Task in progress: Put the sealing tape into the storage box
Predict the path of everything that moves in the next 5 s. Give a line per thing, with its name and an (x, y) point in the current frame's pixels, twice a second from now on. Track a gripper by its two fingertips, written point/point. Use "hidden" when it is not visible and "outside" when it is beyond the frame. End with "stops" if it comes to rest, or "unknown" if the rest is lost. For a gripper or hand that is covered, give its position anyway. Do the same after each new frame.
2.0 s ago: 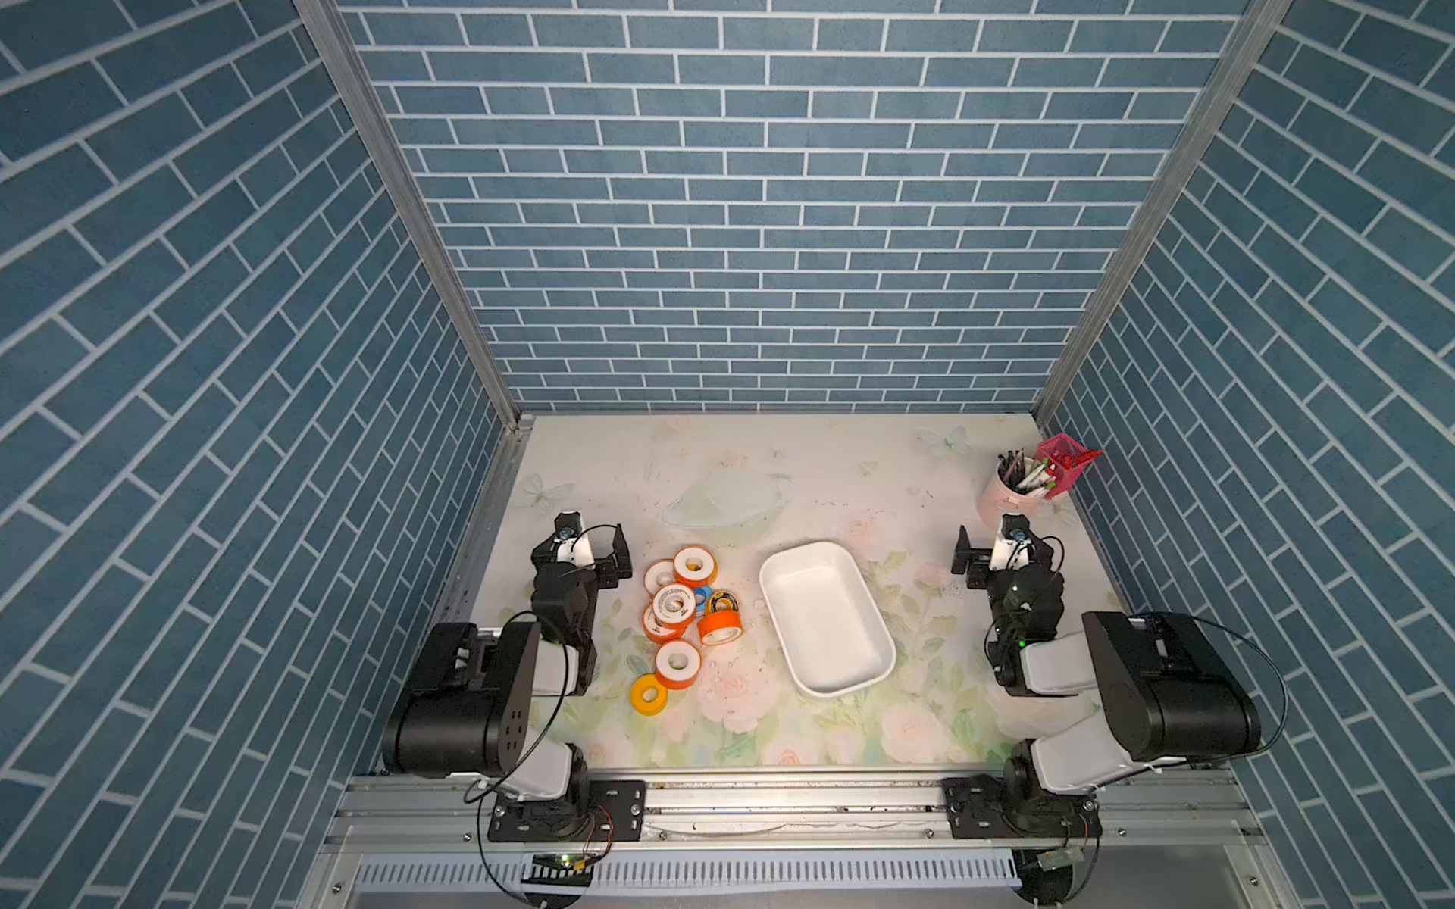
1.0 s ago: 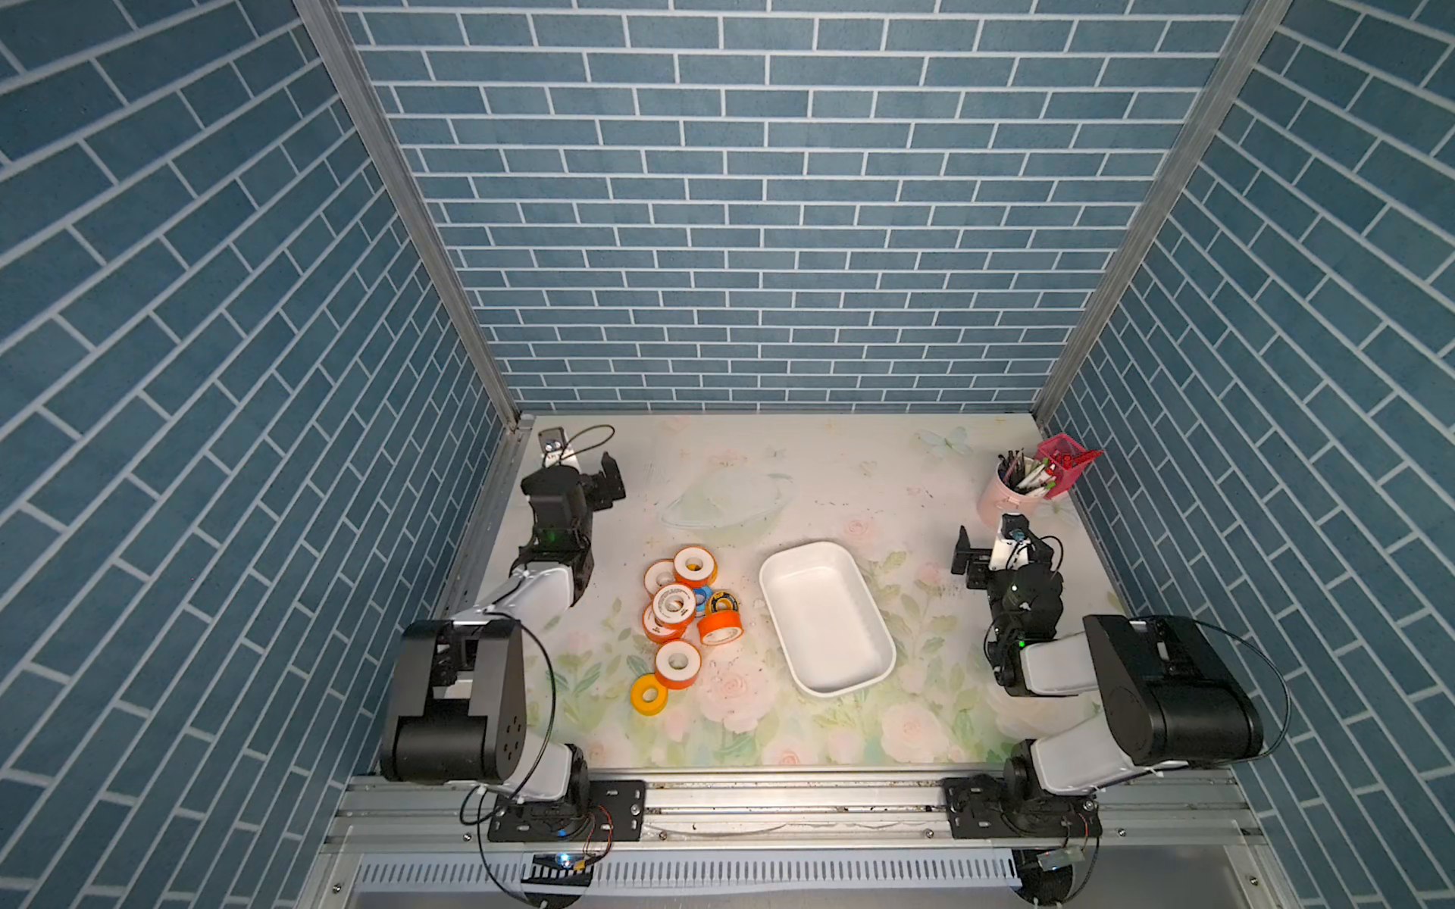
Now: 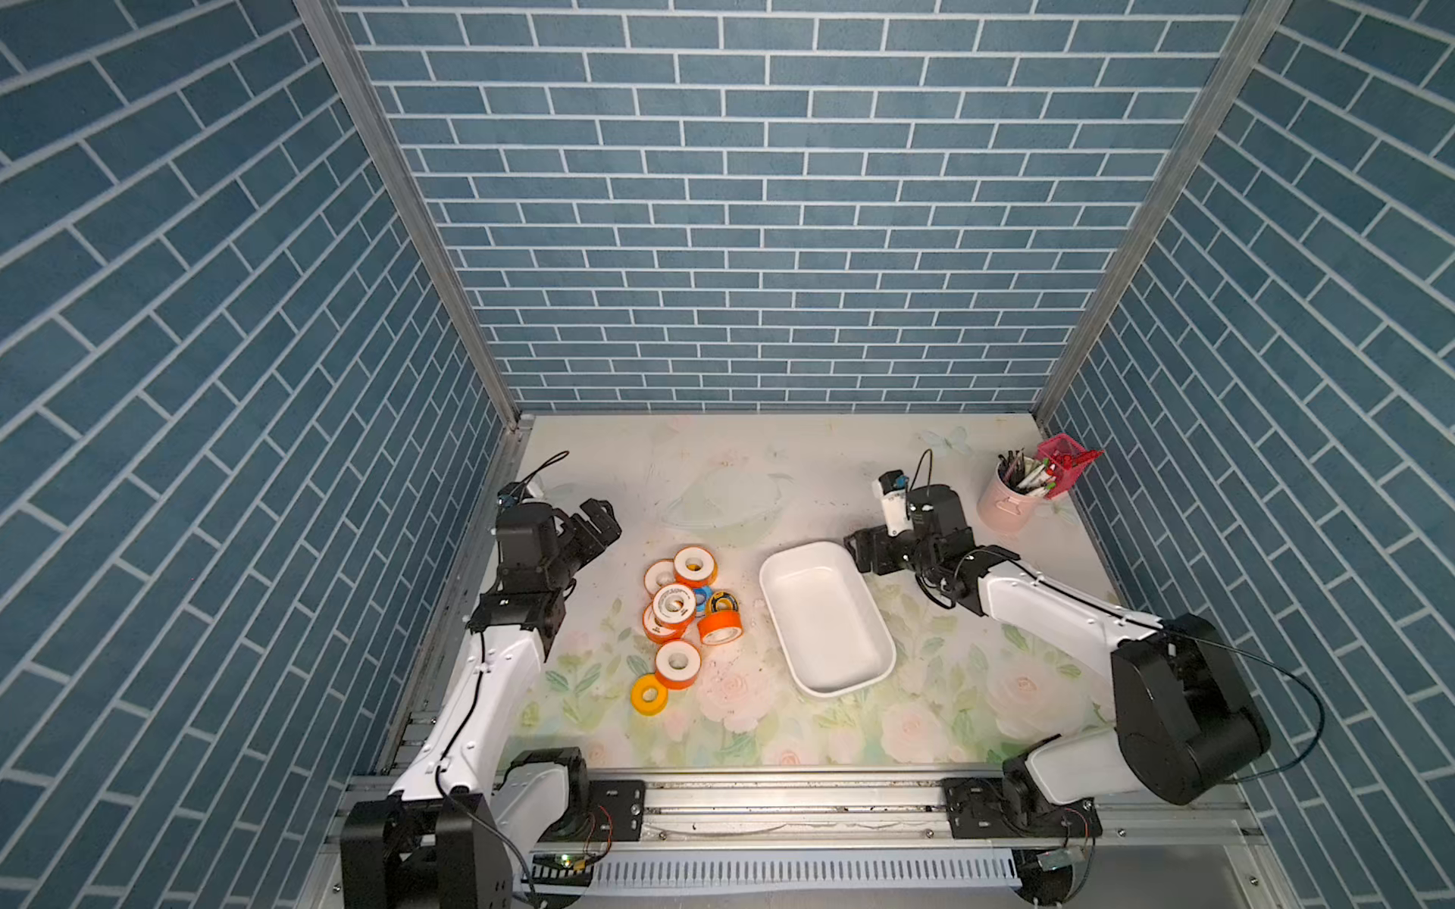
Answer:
orange and white tape roll: (693, 566) (693, 566) (693, 566) (693, 566) (693, 566) (693, 566) (693, 566) (693, 566) (693, 566) (696, 559) (743, 552)
left gripper: (587, 502)/(609, 504) (588, 515)/(611, 518) (589, 520)/(610, 522) (589, 520)/(609, 523) (593, 520)/(613, 525) (628, 534)/(654, 539) (671, 550)/(705, 557) (688, 563)/(726, 570) (688, 568)/(721, 574) (694, 564)/(714, 571) (740, 560)/(761, 567)
right gripper: (846, 541)/(862, 564) (851, 573)/(865, 594) (856, 589)/(872, 596) (855, 591)/(871, 595) (847, 580)/(863, 597) (865, 577)/(881, 602) (889, 577)/(904, 607) (902, 576)/(917, 609) stops

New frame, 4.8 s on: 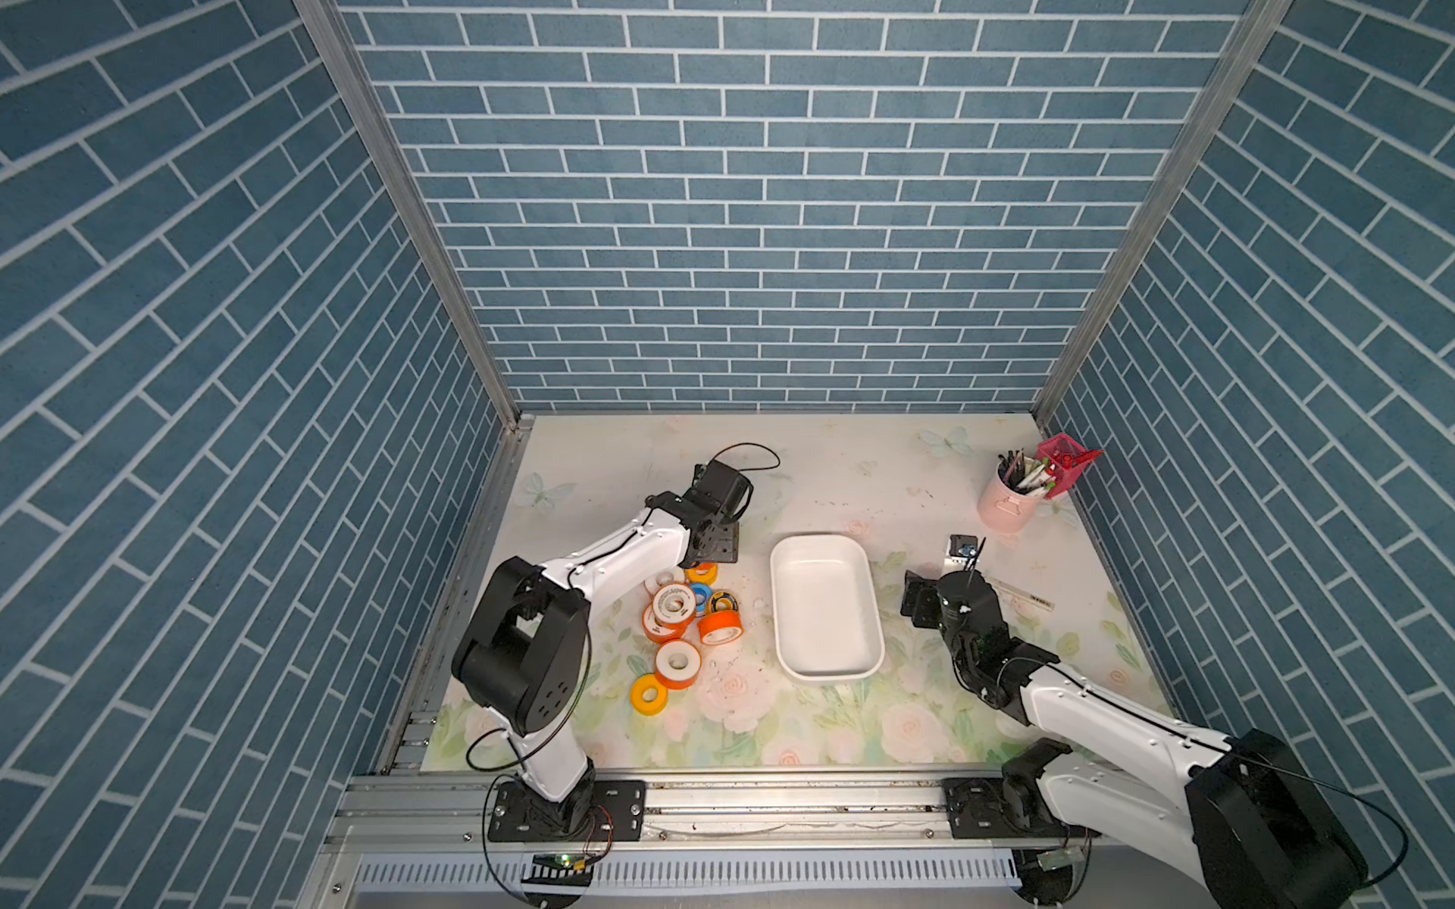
orange and white tape roll: (700, 548) (808, 559) (832, 579) (834, 586) (838, 587) (840, 585) (842, 579) stops
left gripper: (698, 554)/(718, 561) (802, 568)/(825, 575) (823, 589)/(846, 595) (819, 589)/(858, 598) (816, 599)/(847, 608) (814, 614)/(832, 623) (816, 606)/(836, 615) (784, 581)/(809, 588) (689, 570)/(711, 574) (612, 565)/(632, 569) (598, 561)/(618, 566)
right gripper: (905, 575)/(918, 609) (905, 575)/(918, 609) (905, 575)/(918, 609) (905, 575)/(918, 609) (905, 575)/(918, 609) (905, 575)/(918, 609) (904, 572)/(918, 606) (901, 554)/(917, 590) (808, 550)/(829, 583) (693, 574)/(718, 602) (645, 595)/(670, 623)

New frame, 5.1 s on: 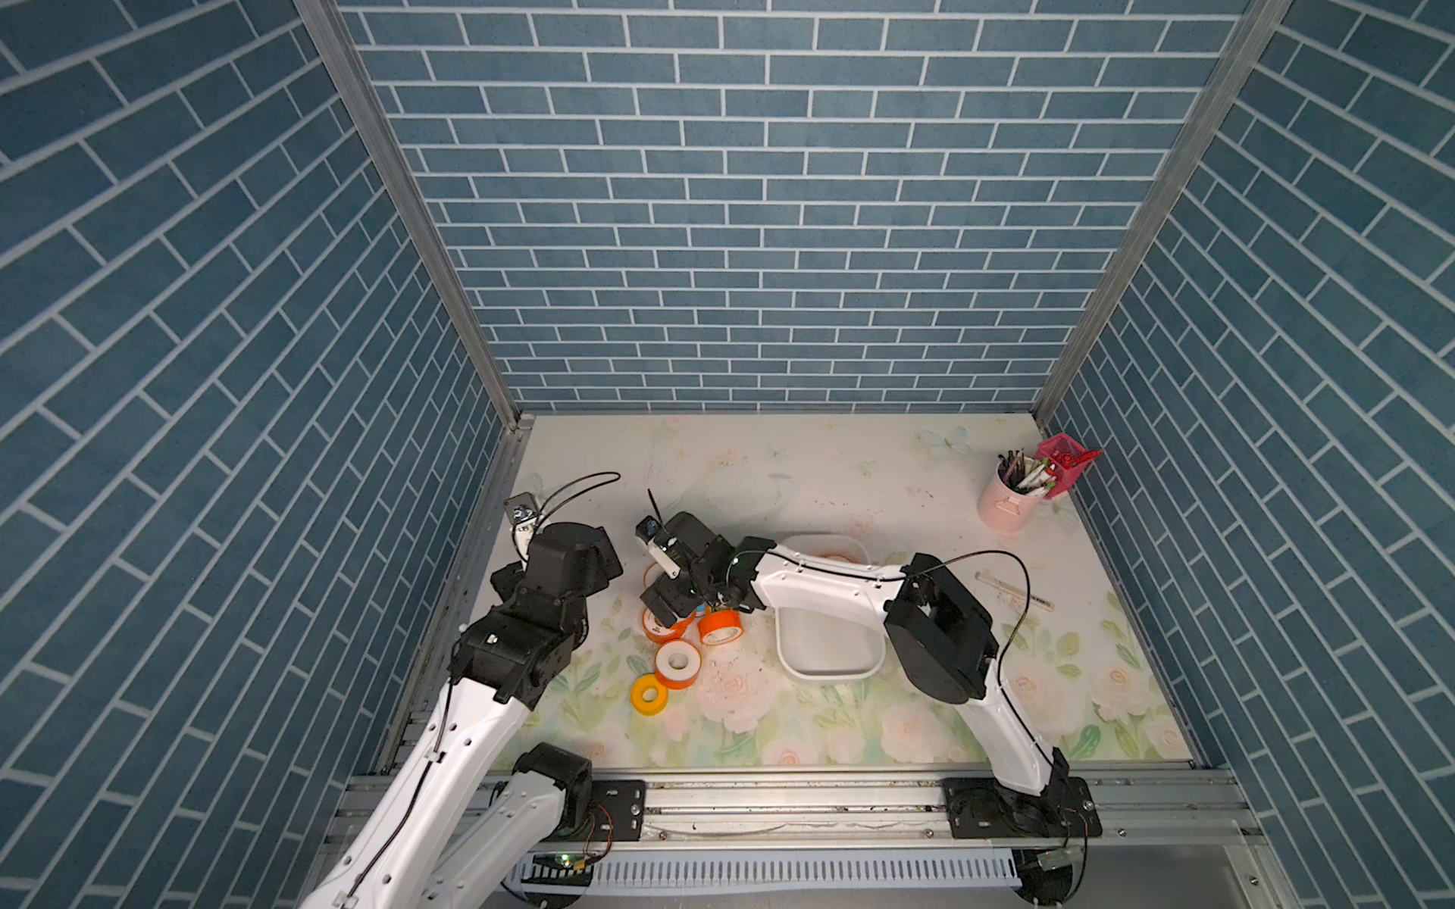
orange and white tape roll: (673, 604) hidden hidden hidden (668, 604) (668, 604) (677, 611) (675, 598) (739, 555) (805, 599) (803, 609)
right gripper: (641, 598)/(666, 625) (639, 609)/(664, 636) (637, 611)/(664, 639) (637, 609)/(664, 637) (643, 618)/(671, 645) (643, 618)/(671, 645) (657, 623)/(680, 648) (652, 609)/(677, 634) (718, 569)/(744, 596) (786, 612)/(809, 642) (785, 620)/(808, 650)

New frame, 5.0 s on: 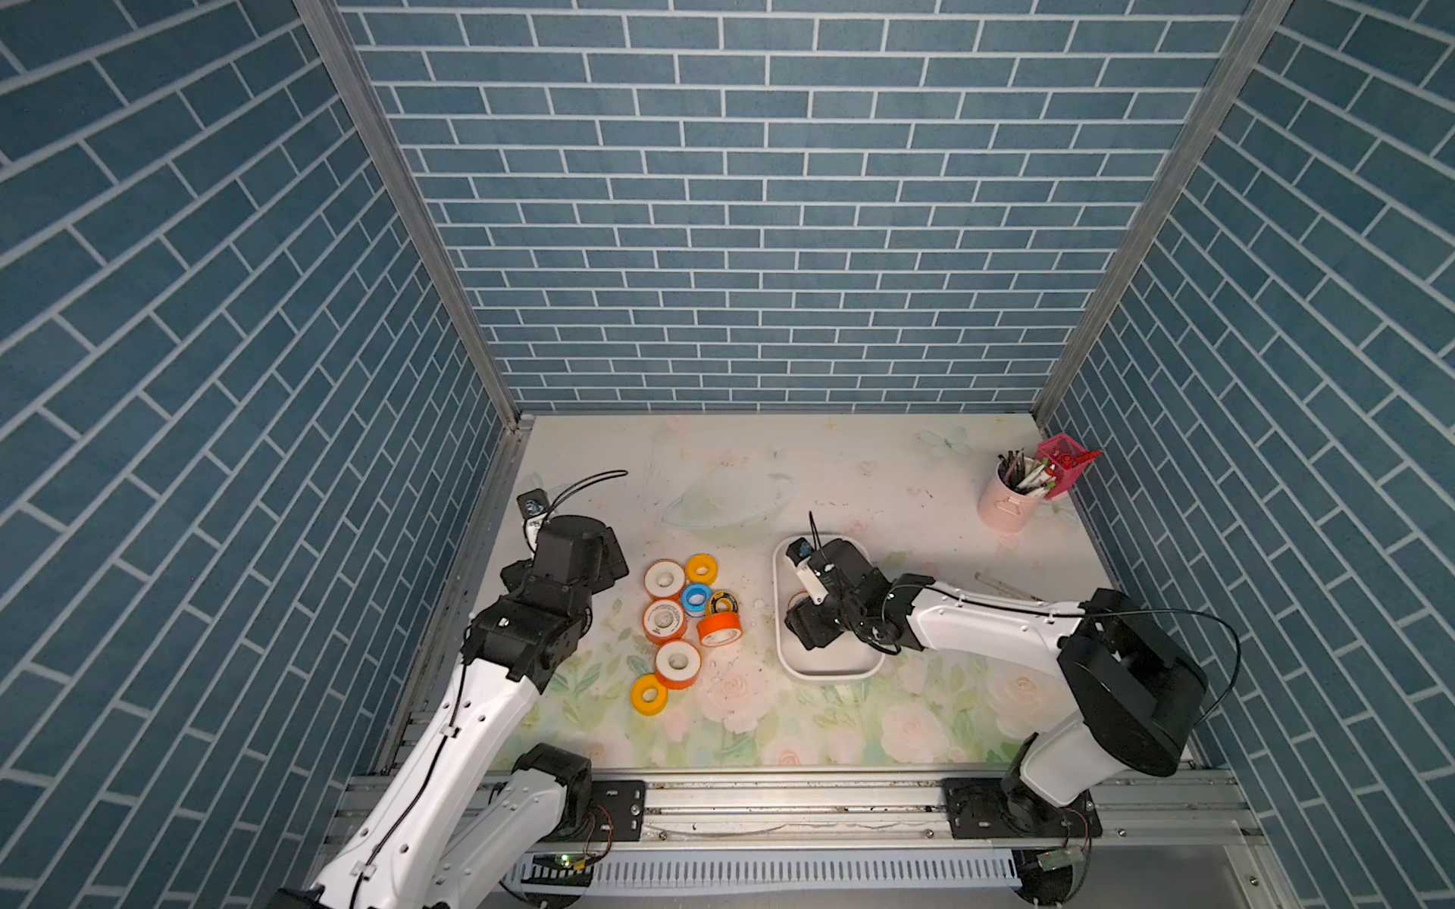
left gripper: (605, 561)/(625, 566) (605, 561)/(626, 566) (606, 561)/(627, 566) (607, 561)/(628, 566) (607, 561)/(628, 566) (634, 572)/(659, 574) (710, 610)/(742, 616) (713, 631)/(747, 644) (716, 640)/(743, 651) (723, 640)/(744, 649) (761, 631)/(783, 641)
right gripper: (784, 620)/(807, 650) (789, 624)/(811, 654) (799, 634)/(821, 663) (806, 639)/(827, 669) (804, 631)/(827, 664) (829, 611)/(853, 656) (880, 592)/(897, 649) (896, 589)/(910, 646) stops

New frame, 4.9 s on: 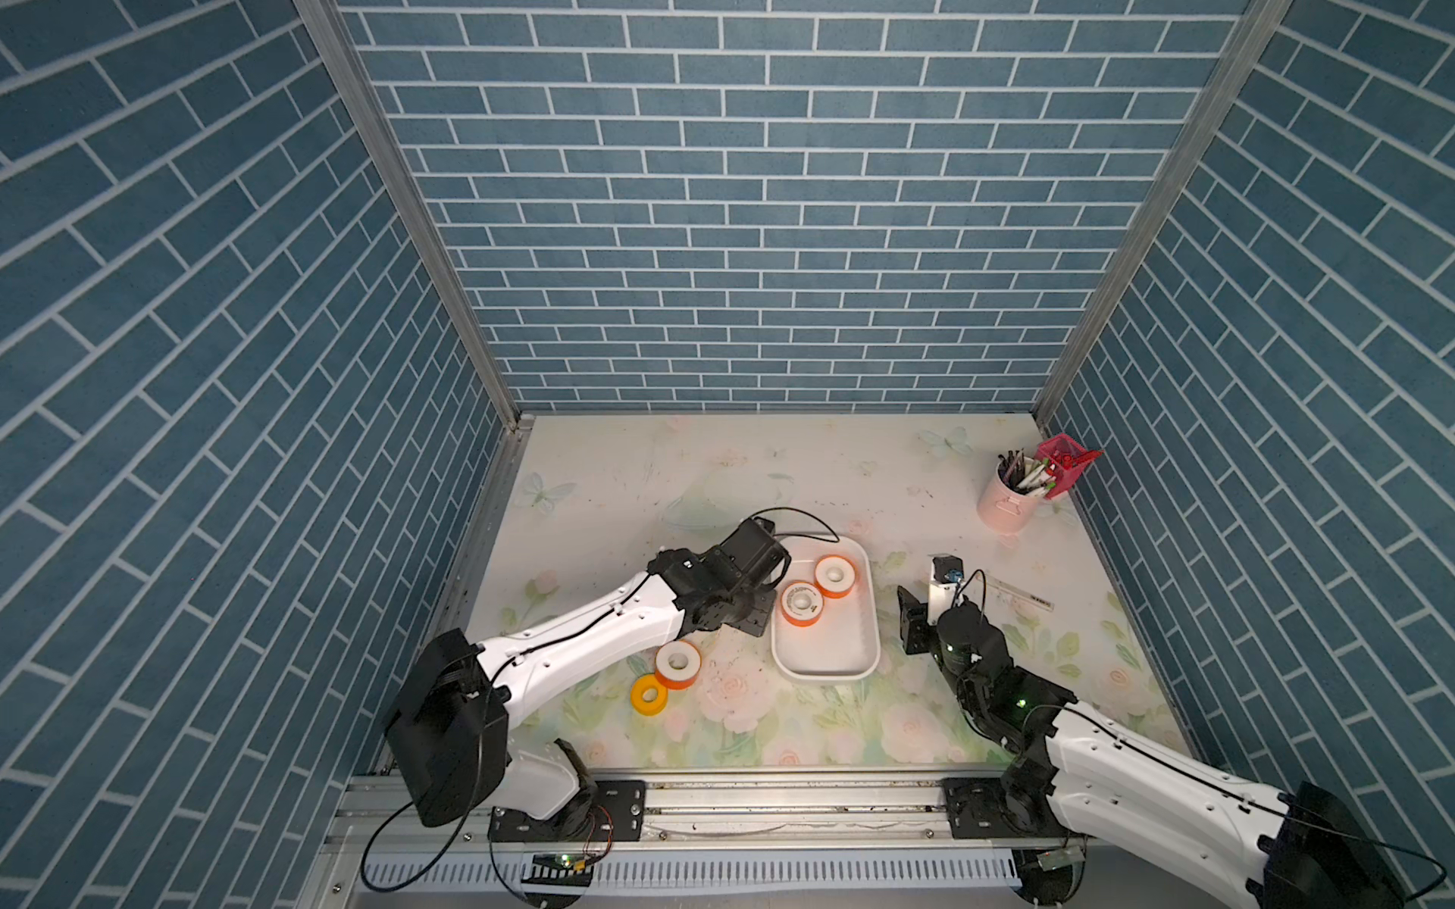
left gripper: (737, 625)/(759, 634) (827, 648)/(848, 659) (825, 652)/(845, 663) (827, 657)/(847, 670) (831, 660)/(856, 677) (832, 661)/(863, 680) (812, 670)/(841, 689) (812, 669)/(838, 685) (823, 656)/(850, 670) (827, 642)/(858, 657) (804, 617)/(835, 632)

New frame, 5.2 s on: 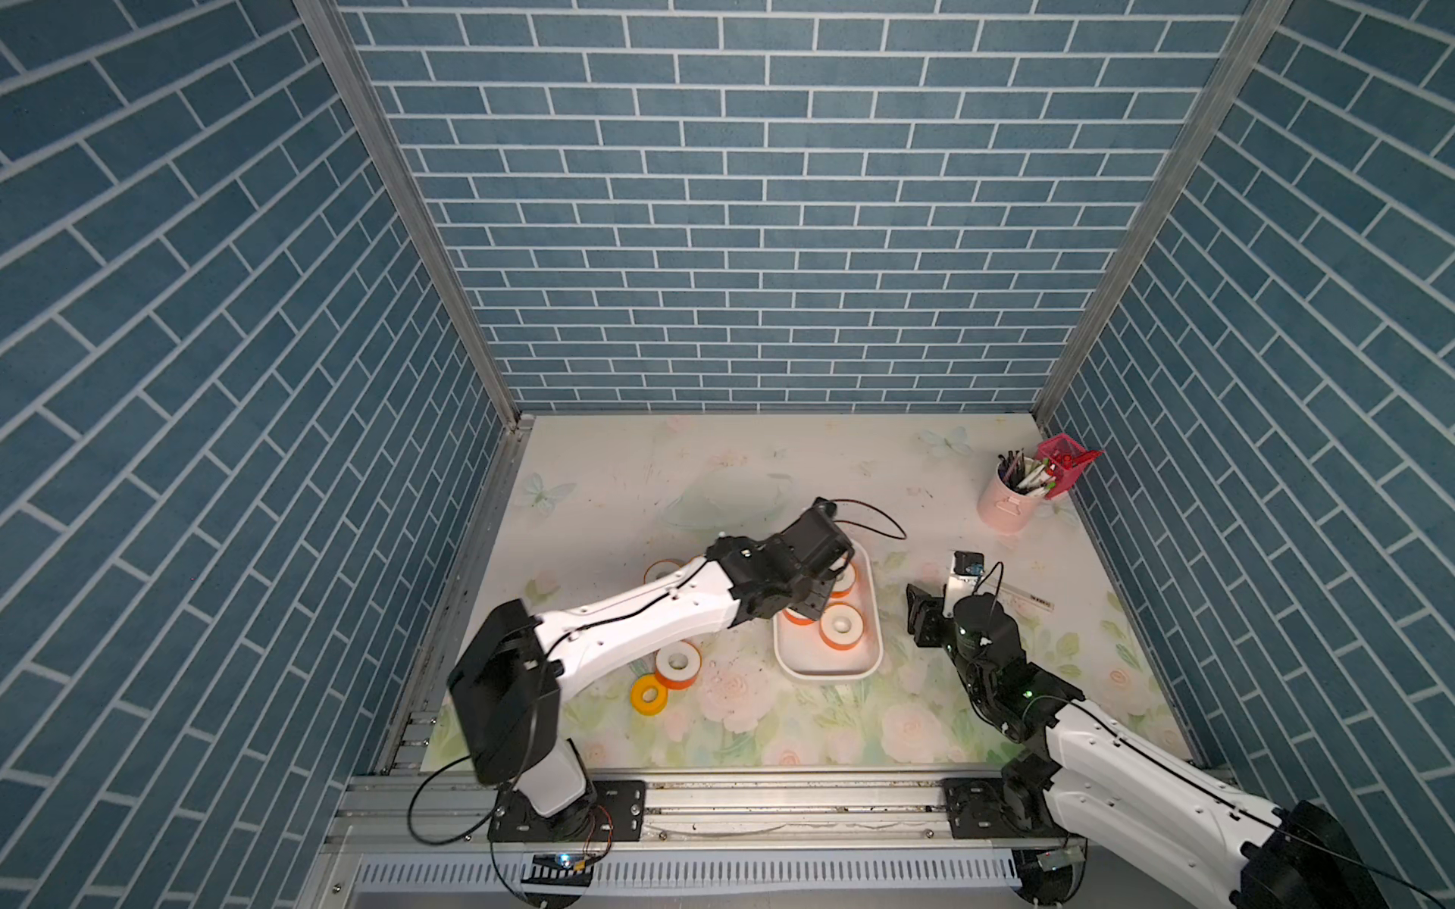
orange and white tape roll: (664, 579) (664, 579) (664, 579) hidden hidden hidden (690, 570) (761, 573) (809, 628) (804, 634) (803, 643)
left gripper: (789, 604)/(818, 618) (634, 577)/(662, 573) (607, 570)/(630, 568) stops
right gripper: (909, 586)/(921, 636) (753, 552)/(775, 589) (641, 552)/(666, 582) (636, 569)/(660, 598) (632, 586)/(655, 614) (631, 589)/(655, 616) (668, 581)/(694, 609) (740, 587)/(767, 616) (786, 641)/(814, 668) stops

